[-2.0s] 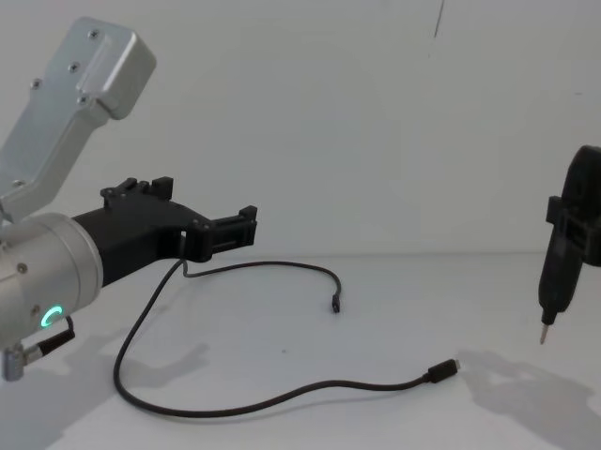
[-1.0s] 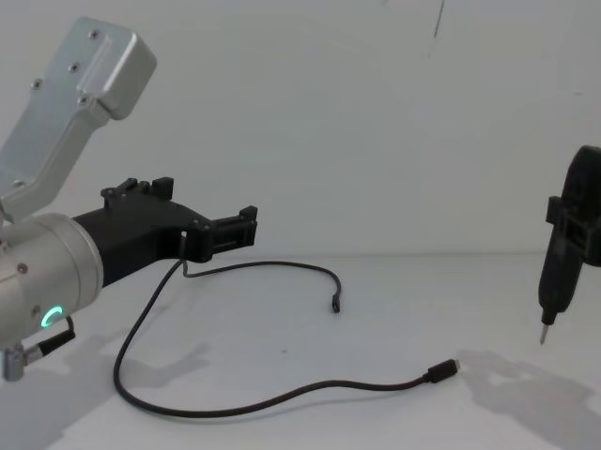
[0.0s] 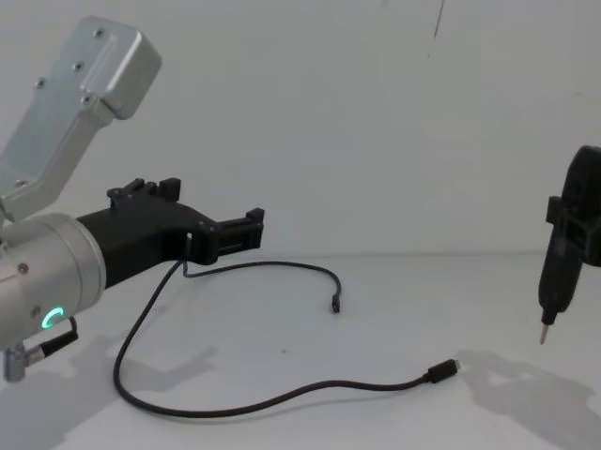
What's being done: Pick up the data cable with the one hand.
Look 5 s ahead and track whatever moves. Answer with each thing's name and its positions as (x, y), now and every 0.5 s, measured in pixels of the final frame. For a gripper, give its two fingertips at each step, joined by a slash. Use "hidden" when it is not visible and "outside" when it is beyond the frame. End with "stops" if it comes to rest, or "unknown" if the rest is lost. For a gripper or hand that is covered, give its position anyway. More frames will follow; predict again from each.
black voltage tester pen: (570, 237) (570, 237) (570, 237) (570, 237) (570, 237) (570, 237) (570, 237) (570, 237) (570, 237) (570, 237) (572, 217)
left gripper: (258, 216)/(174, 185) (301, 255)/(223, 215) (341, 309)/(274, 259) (361, 344)/(305, 293) (361, 345)/(308, 302) (351, 358)/(302, 317) (351, 373)/(303, 328) (343, 388)/(298, 338) (337, 397)/(299, 351) (332, 401)/(306, 365) (327, 397)/(308, 370)
right gripper: (554, 210)/(575, 206) (554, 210)/(575, 206) (554, 210)/(575, 206) (554, 210)/(575, 206) (554, 210)/(575, 206) (554, 210)/(575, 206) (554, 210)/(575, 206) (554, 210)/(575, 206) (554, 210)/(575, 206) (554, 210)/(575, 206) (557, 189)/(578, 186)

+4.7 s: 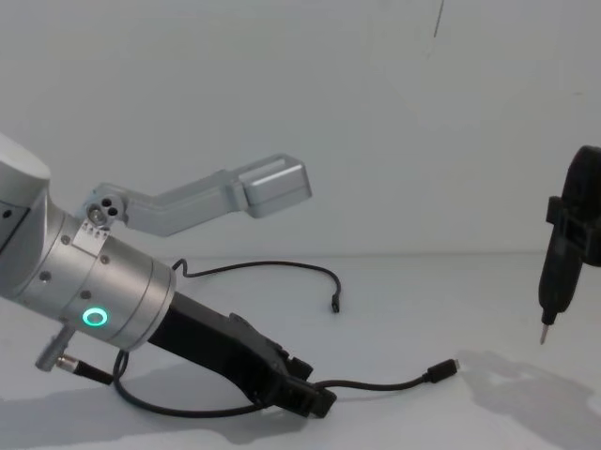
black data cable: (252, 345) (250, 341) (248, 336) (243, 327) (220, 302) (197, 283) (187, 276) (184, 273) stops
black voltage tester pen: (570, 237) (574, 203) (577, 168) (574, 128) (559, 118) (524, 90) (480, 38) (444, 34) (412, 33) (394, 36) (387, 43)
left gripper: (330, 403)/(308, 371) (325, 393)/(308, 369) (319, 382)/(308, 366) (308, 362)/(300, 349) (272, 320)/(264, 308) (240, 287)/(232, 274) (227, 275)/(220, 261) (223, 272)/(216, 257) stops
right gripper: (554, 210)/(575, 206) (560, 175)/(579, 172) (565, 140)/(584, 138) (566, 97)/(583, 98) (550, 86)/(566, 90) (516, 58)/(531, 62) (471, 10)/(485, 11) (435, 2)/(448, 7) (403, 0)/(416, 7) (384, 2)/(397, 10) (378, 10)/(391, 16)

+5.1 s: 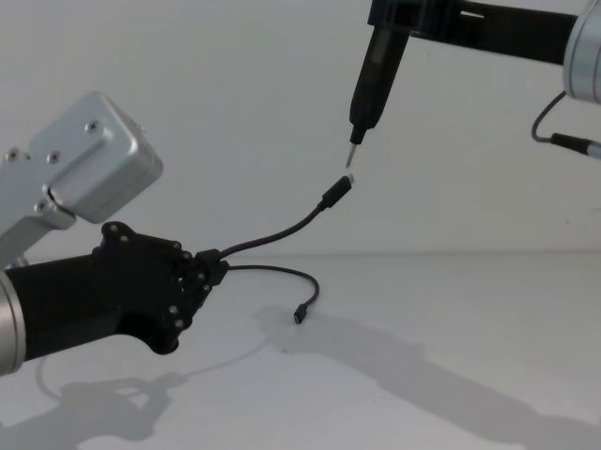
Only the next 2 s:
black voltage tester pen: (386, 45) (391, 58) (394, 60) stops
right gripper: (377, 11)/(391, 18) (380, 28)/(394, 33) (383, 31)/(398, 36) stops

